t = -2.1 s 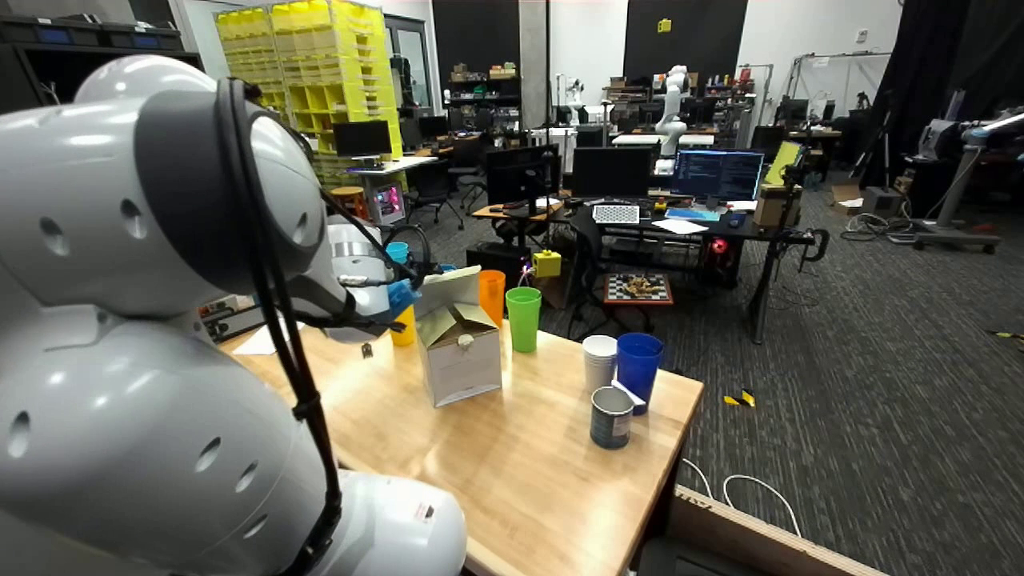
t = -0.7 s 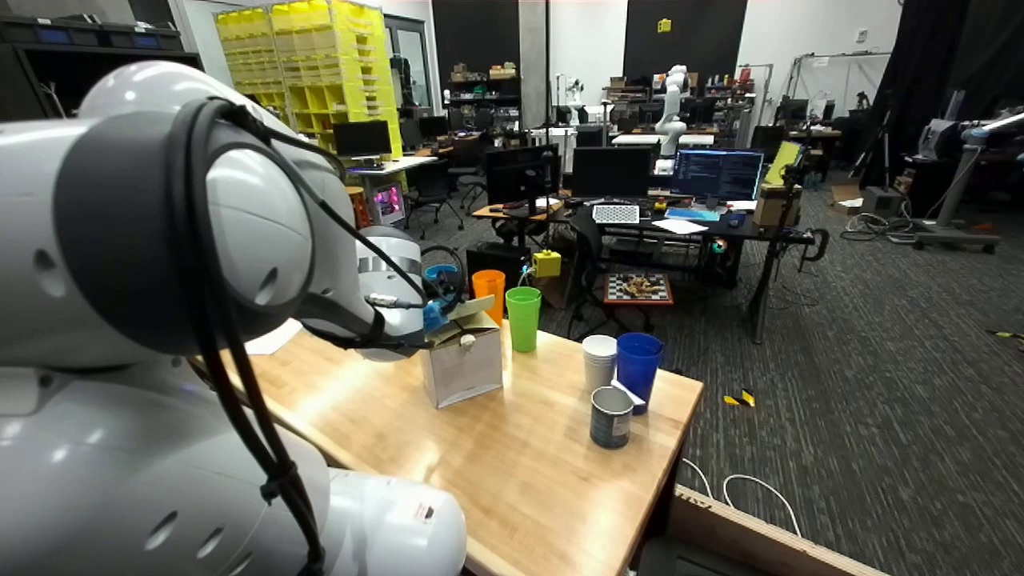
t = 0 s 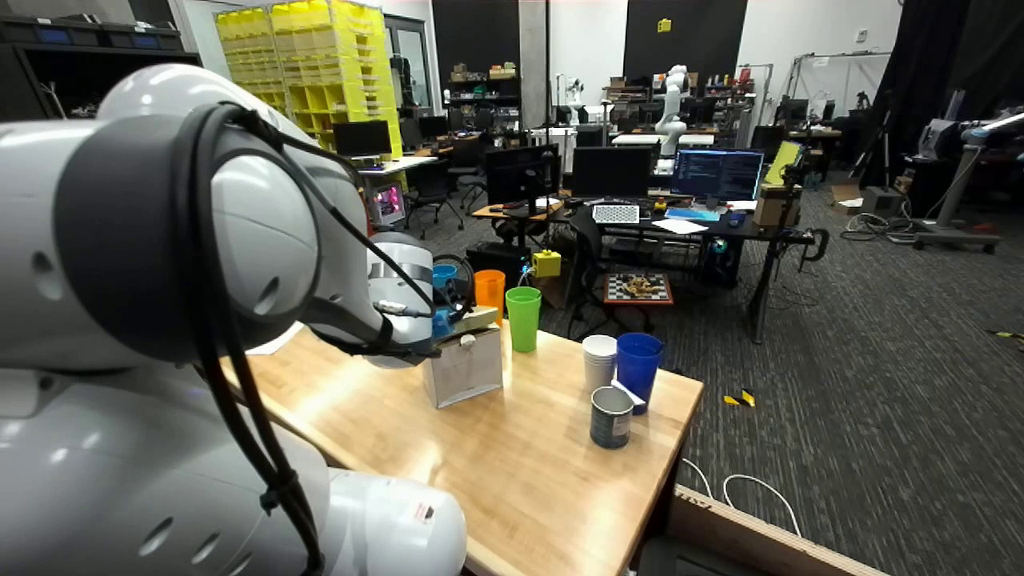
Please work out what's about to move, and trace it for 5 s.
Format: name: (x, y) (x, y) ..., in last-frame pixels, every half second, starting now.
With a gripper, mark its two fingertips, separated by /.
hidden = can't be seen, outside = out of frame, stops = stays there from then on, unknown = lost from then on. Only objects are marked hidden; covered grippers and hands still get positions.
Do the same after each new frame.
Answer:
gripper: (473, 298)/(440, 315) (482, 303)/(448, 317) (489, 314)/(454, 326) (491, 319)/(454, 328) (491, 319)/(454, 328) (473, 307)/(436, 319) (457, 286)/(419, 300) (455, 292)/(414, 304) (448, 296)/(406, 304) (432, 285)/(391, 277) (434, 283)/(394, 272)

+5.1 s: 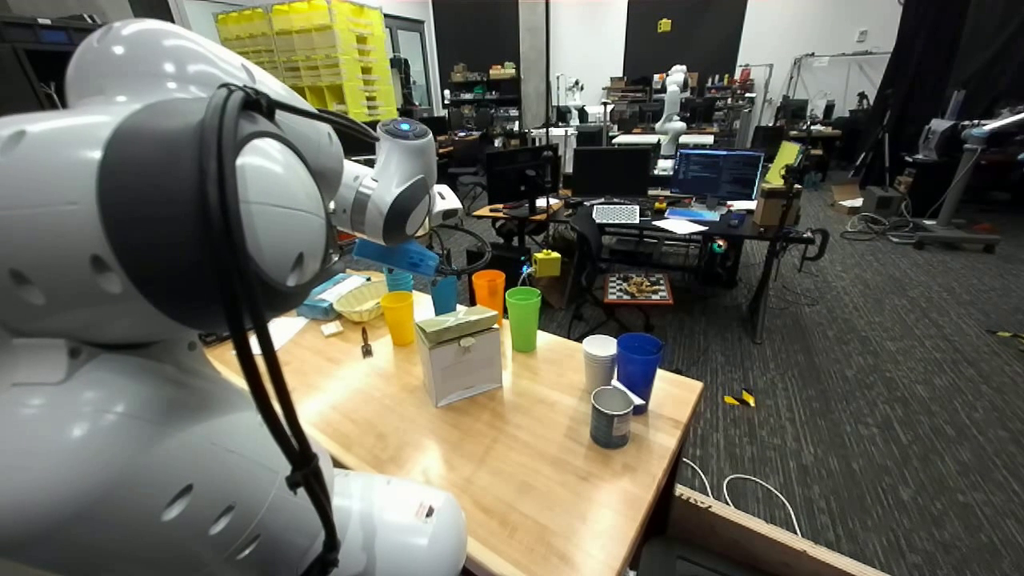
gripper: (434, 283)/(394, 272) (429, 287)/(398, 263) (441, 291)/(418, 261) (446, 298)/(428, 267) (441, 304)/(427, 271) (435, 312)/(422, 281) (433, 310)/(418, 278) (424, 305)/(411, 271) (461, 319)/(444, 288) (477, 342)/(459, 311) (485, 333)/(465, 304)

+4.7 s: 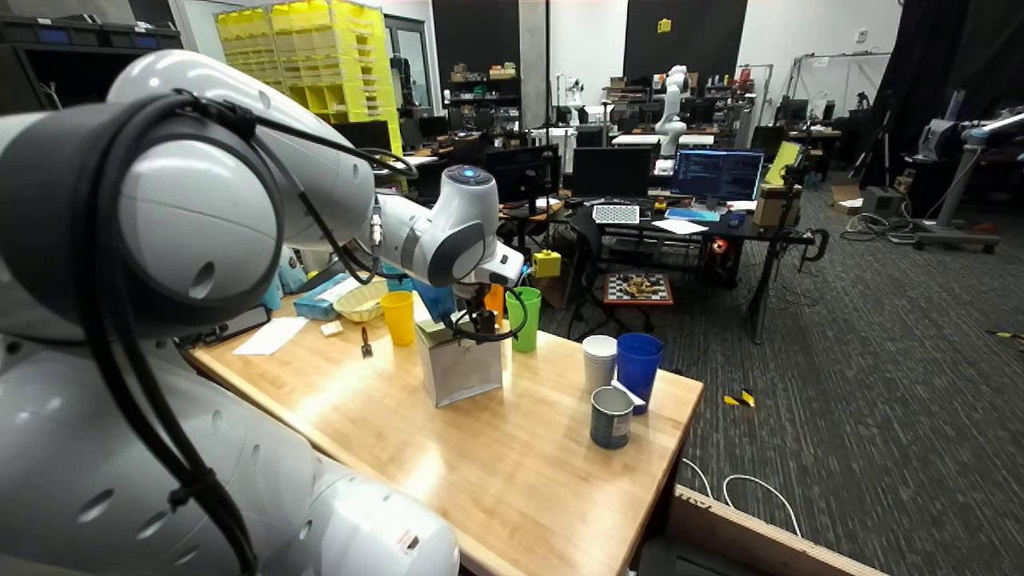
gripper: (481, 342)/(462, 312) (483, 325)/(463, 296) (478, 323)/(457, 294) (478, 326)/(457, 297) (482, 324)/(461, 294) (483, 332)/(462, 302) (474, 337)/(453, 307) (487, 320)/(463, 293) (482, 319)/(458, 293) (471, 324)/(448, 297) (470, 320)/(448, 293)

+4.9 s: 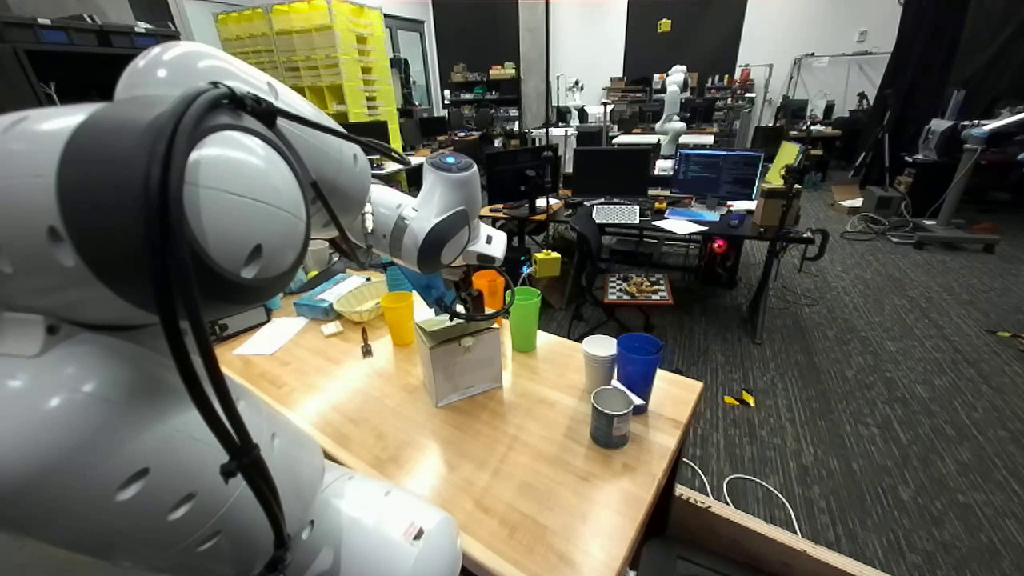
gripper: (470, 320)/(448, 293) (466, 325)/(445, 297) (456, 335)/(437, 306) (452, 334)/(444, 320) (449, 325)/(449, 324) (452, 323)/(447, 315) (462, 330)/(446, 308) (470, 330)/(449, 303) (467, 317)/(444, 292) (459, 307)/(443, 291) (453, 301)/(451, 299)

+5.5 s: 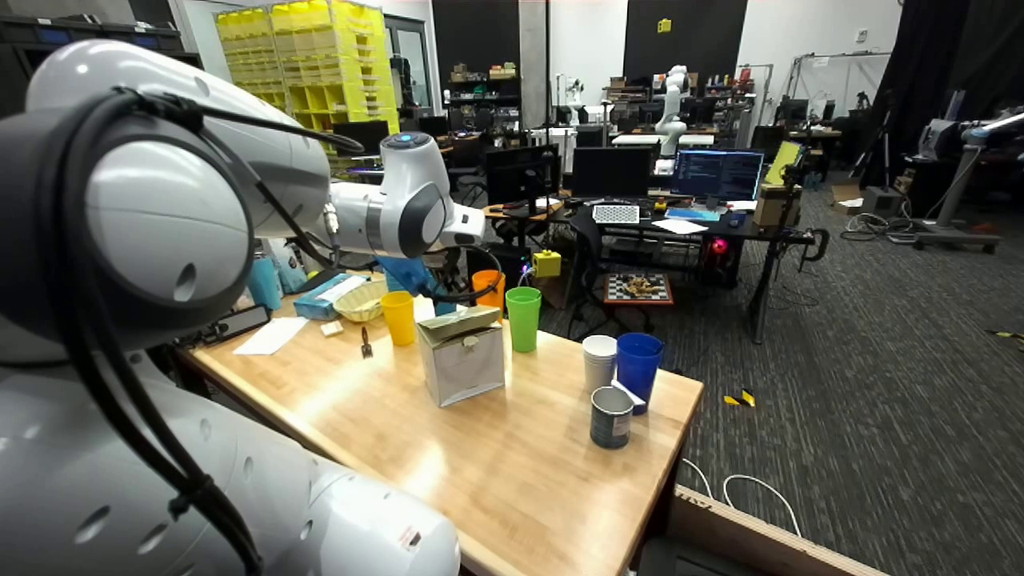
gripper: (454, 301)/(454, 301) (460, 305)/(459, 305) (469, 319)/(469, 319) (472, 336)/(472, 336) (472, 339)/(472, 338) (472, 339)/(472, 339) (481, 333)/(480, 332) (494, 343)/(494, 343) (506, 369)/(498, 359) (507, 368)/(492, 339) (497, 376)/(484, 341)

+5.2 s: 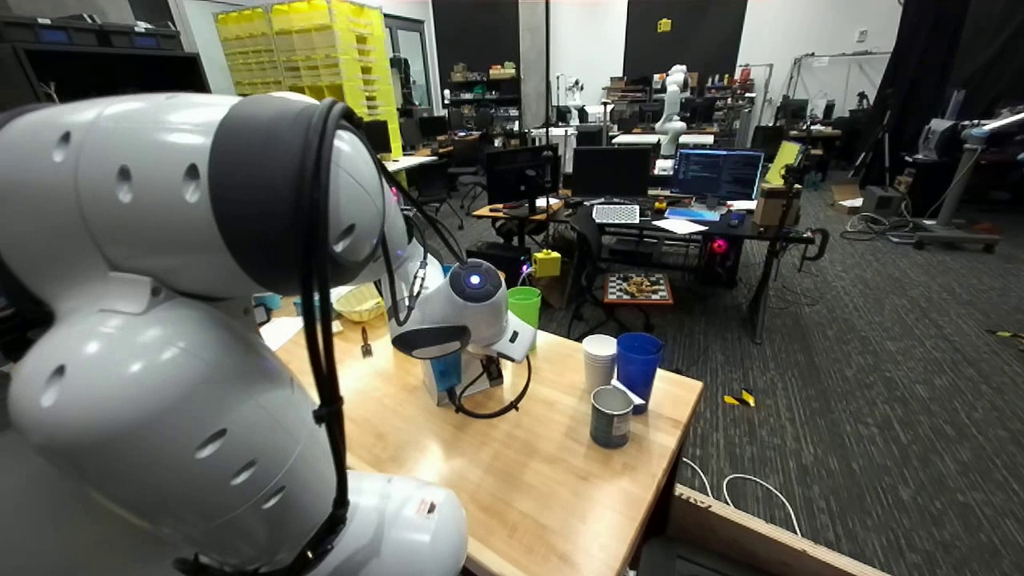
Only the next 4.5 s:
gripper: (493, 378)/(482, 346) (486, 376)/(482, 365) (483, 378)/(483, 378) (482, 379)/(482, 379) (476, 337)/(476, 337) (472, 310)/(472, 310) (478, 302)/(478, 301) (485, 315)/(485, 315) (469, 325)/(469, 324) (466, 335)/(466, 335)

